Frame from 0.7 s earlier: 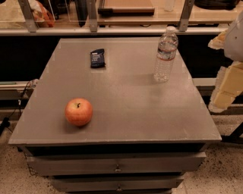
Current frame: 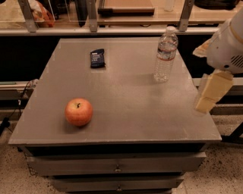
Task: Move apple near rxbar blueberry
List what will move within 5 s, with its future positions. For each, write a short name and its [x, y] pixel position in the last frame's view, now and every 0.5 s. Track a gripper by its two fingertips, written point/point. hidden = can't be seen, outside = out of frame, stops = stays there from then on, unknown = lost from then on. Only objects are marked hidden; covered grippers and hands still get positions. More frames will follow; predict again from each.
red apple: [79, 112] [79, 112] [79, 112] [79, 112] [79, 112] [79, 110] [85, 101] [93, 91] [93, 87] [93, 81] [98, 66]
robot gripper: [199, 112]/[194, 53] [161, 118]/[162, 63] [123, 124]/[129, 74] [94, 128]/[103, 82] [81, 130]/[90, 87] [72, 126]/[79, 93] [77, 113]/[82, 88] [85, 103]/[89, 78] [86, 99]/[89, 75] [87, 92]/[90, 69] [92, 75]/[96, 55]

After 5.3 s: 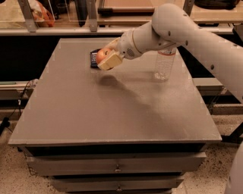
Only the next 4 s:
red apple: [106, 58] [110, 57] [110, 57] [112, 57] [115, 57] [118, 57] stops
clear plastic water bottle: [167, 52] [158, 49] [150, 56] [149, 56] stops
robot gripper: [100, 67]/[103, 48] [103, 65]/[107, 46] [104, 65]/[108, 47] [106, 65]/[110, 47] [108, 65]/[113, 47] [111, 65]/[116, 47] [109, 72]/[122, 45] [115, 74]/[132, 41] [127, 70]/[147, 36]

